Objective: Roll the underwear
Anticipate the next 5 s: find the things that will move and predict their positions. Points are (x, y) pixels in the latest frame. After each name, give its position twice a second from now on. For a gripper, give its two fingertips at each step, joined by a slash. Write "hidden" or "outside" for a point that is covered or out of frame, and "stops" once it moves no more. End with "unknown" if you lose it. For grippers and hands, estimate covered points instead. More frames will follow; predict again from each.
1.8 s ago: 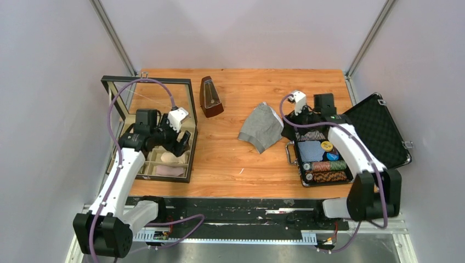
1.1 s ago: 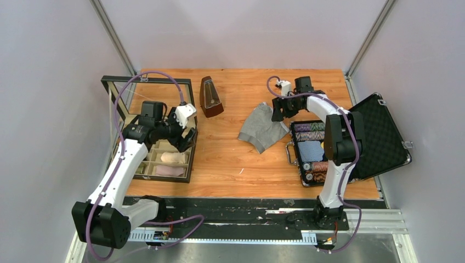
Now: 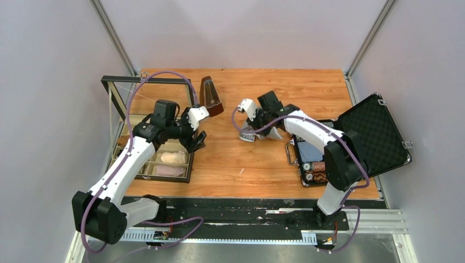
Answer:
grey underwear with white trim: (262, 127) (246, 127) (251, 133) (251, 133) (252, 133) (253, 133) (251, 132) (248, 133) (248, 133) (248, 121) (242, 125)
robot's left gripper: (196, 130)/(205, 145) (200, 123)/(208, 140) (209, 120)/(219, 133) (227, 137)/(227, 149) (231, 145)/(229, 155) (235, 142)/(234, 147) (235, 129)/(235, 129) (236, 124)/(236, 124) (231, 124)/(231, 124) (221, 116)/(221, 116) (208, 106)/(208, 106)
robot's right gripper: (256, 133)/(257, 132) (246, 110)/(246, 109) (274, 115)/(287, 115) (281, 123)/(293, 120) (281, 124)/(294, 121) (282, 124)/(296, 121) (278, 124)/(289, 122) (275, 120)/(283, 115) (272, 119)/(276, 116) (274, 110)/(274, 110) (276, 112)/(276, 112)

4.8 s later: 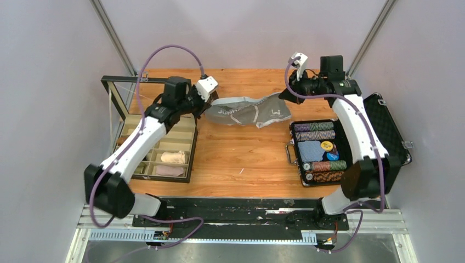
grey underwear with white trim: (248, 111) (239, 140) (241, 159) (243, 152) stops
robot's left gripper: (211, 105)/(211, 105) (205, 129)/(205, 129) (214, 131)/(214, 131) (209, 115)/(218, 119) (219, 139)/(220, 139) (211, 141)/(216, 144) (205, 128)/(212, 131) (208, 130)/(211, 131) (212, 130)/(212, 130) (202, 130)/(210, 132) (204, 129)/(208, 130)
robot's right gripper: (279, 97)/(279, 96) (275, 136)/(276, 136) (272, 136)/(272, 136) (273, 119)/(279, 118) (268, 144)/(269, 144) (272, 152)/(273, 151) (269, 142)/(271, 141) (269, 142)/(271, 141) (266, 141)/(267, 140) (239, 136)/(240, 133) (239, 136)/(240, 133)

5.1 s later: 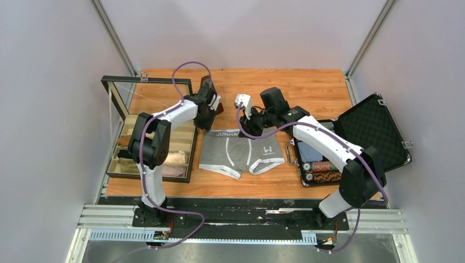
robot's left gripper: (203, 128)/(208, 130) (207, 130)/(210, 131) (206, 130)/(206, 130) (206, 131)/(206, 131) (207, 131)/(207, 131) (207, 131)/(207, 131) (207, 131)/(207, 131) (211, 122)/(211, 122) (222, 112)/(222, 112) (246, 114)/(246, 114) (259, 115)/(259, 115)
robot's right gripper: (239, 136)/(240, 132) (239, 136)/(240, 132) (238, 136)/(239, 133) (206, 168)/(204, 161) (203, 174)/(201, 167) (198, 169)/(196, 162) (198, 168)/(198, 167) (194, 151)/(194, 150) (208, 147)/(208, 146) (227, 144)/(227, 143) (240, 146)/(240, 145)

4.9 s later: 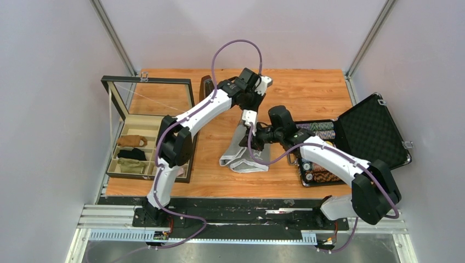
robot's left gripper: (257, 114)/(257, 114) (261, 122)/(261, 122) (264, 125)/(264, 125) (266, 127)/(266, 127) (264, 125)/(264, 125) (266, 126)/(266, 126) (270, 124)/(270, 124) (277, 119)/(287, 124) (234, 121)/(239, 126) (232, 151)/(233, 153) (231, 153)/(232, 156)
robot's right gripper: (239, 145)/(239, 144) (247, 152)/(247, 152) (252, 157)/(252, 156) (255, 163)/(255, 162) (255, 162)/(255, 161) (253, 156)/(253, 156) (256, 157)/(256, 157) (278, 134)/(289, 124) (285, 118)/(287, 118) (266, 129)/(266, 128) (271, 137)/(272, 137)

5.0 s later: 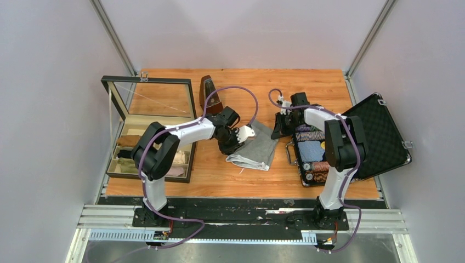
robot's left gripper: (231, 152)/(232, 155) (236, 141)/(237, 147) (234, 155)/(234, 159) (231, 131)/(231, 138) (246, 140)/(248, 150) (247, 153)/(251, 163) (253, 161)/(253, 161) (262, 166)/(262, 170) (260, 164)/(261, 171) (240, 149)/(243, 156) (231, 142)/(233, 149)
robot's right gripper: (272, 137)/(272, 137) (268, 129)/(269, 129) (272, 138)/(273, 138) (269, 138)/(271, 138) (273, 130)/(275, 130) (273, 131)/(275, 131) (273, 134)/(274, 135) (273, 134)/(274, 135) (275, 131)/(277, 131) (278, 137)/(279, 137) (278, 146)/(280, 145)

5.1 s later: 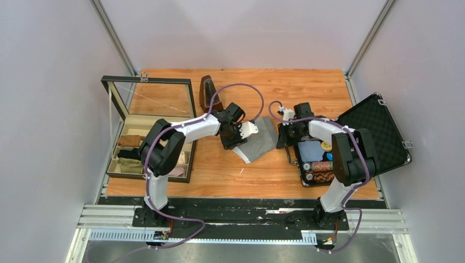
grey underwear with white trim: (255, 140) (253, 138) (252, 137) (249, 137) (247, 138) (247, 138) (247, 138) (247, 140) (246, 144) stops
robot's left gripper: (230, 141)/(232, 148) (227, 130)/(228, 141) (225, 138)/(230, 148) (233, 155)/(232, 164) (232, 158)/(230, 164) (235, 155)/(232, 160) (234, 157)/(234, 157) (231, 158)/(231, 158) (228, 162)/(228, 162) stops
robot's right gripper: (276, 147)/(278, 147) (273, 141)/(279, 140) (273, 137)/(281, 138) (270, 148)/(272, 148) (268, 148)/(271, 150) (268, 148)/(272, 149) (268, 148)/(272, 149) (271, 137)/(276, 131) (267, 162)/(266, 154) (265, 166)/(264, 160) (264, 162)/(263, 157)

